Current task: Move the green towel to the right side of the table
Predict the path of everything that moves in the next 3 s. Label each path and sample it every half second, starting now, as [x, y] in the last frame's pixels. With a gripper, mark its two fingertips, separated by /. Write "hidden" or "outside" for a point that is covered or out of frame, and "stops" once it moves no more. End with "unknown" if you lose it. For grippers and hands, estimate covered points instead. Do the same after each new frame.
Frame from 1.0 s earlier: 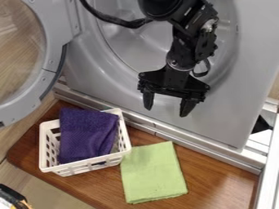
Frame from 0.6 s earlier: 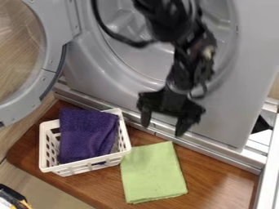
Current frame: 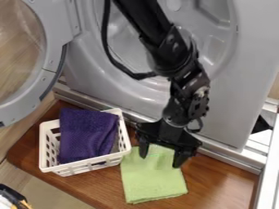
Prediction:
green towel: [152, 172] [152, 172] [152, 172] [167, 178] [182, 183] [197, 189] [202, 190]
black robot gripper: [143, 158]/[175, 167] [139, 175]/[170, 186] [139, 180]/[169, 191] [154, 185]/[185, 197] [170, 191]/[201, 203] [185, 196]/[218, 207] [191, 192]/[225, 206]

